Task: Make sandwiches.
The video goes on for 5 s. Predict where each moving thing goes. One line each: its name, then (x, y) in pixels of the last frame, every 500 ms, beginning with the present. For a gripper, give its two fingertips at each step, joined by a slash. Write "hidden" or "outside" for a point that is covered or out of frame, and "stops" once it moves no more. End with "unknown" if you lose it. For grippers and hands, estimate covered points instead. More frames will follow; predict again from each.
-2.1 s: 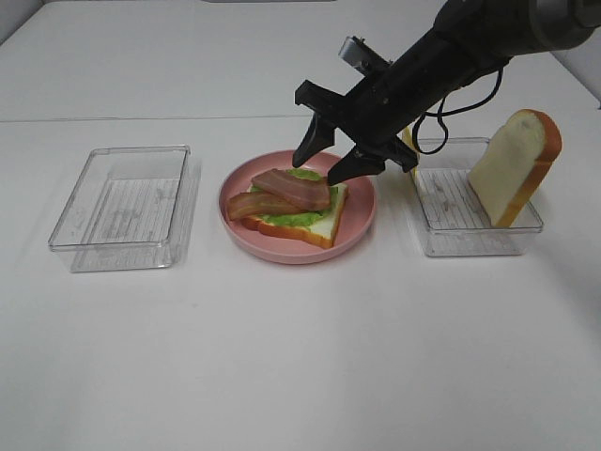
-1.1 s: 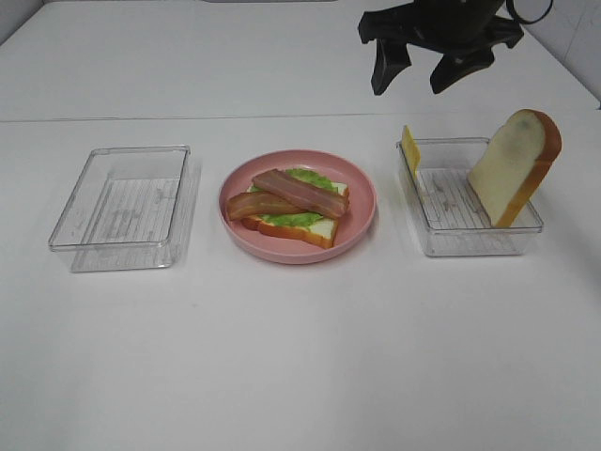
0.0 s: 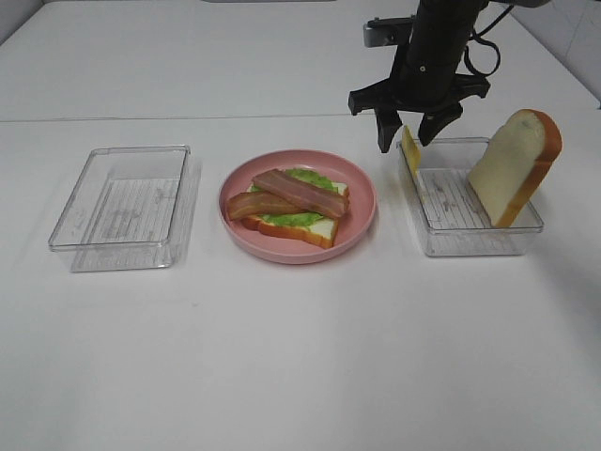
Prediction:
yellow cheese slice: (410, 152) (410, 152) (411, 152) (412, 147) (372, 84) (299, 128) (263, 165) (265, 183) (279, 188) (292, 192) (292, 192)
black robot gripper: (384, 152)/(424, 145) (390, 153)/(424, 146) (398, 151)/(423, 145) (408, 136)/(414, 133) (373, 72)/(379, 71) (297, 114)/(302, 115) (265, 148)/(270, 150) (271, 158)/(286, 164) (287, 149)/(323, 160) (308, 135)/(365, 150) (406, 76)/(474, 80)

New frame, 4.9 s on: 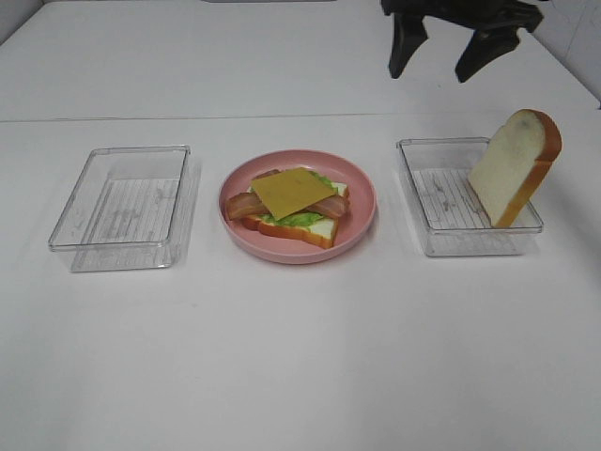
white bread slice: (516, 167) (516, 167) (516, 167) (516, 167) (454, 131) (388, 92) (284, 114) (264, 155) (273, 173) (278, 180) (282, 185)
black robot gripper: (394, 77)/(461, 81) (484, 70)/(554, 76) (506, 116)/(578, 120) (513, 152)/(559, 143) (461, 116)/(499, 113) (406, 75)/(436, 79) (304, 101)/(329, 112) (281, 143)/(306, 154) (291, 162)/(315, 171) (330, 159)/(372, 163) (374, 152)/(437, 152)

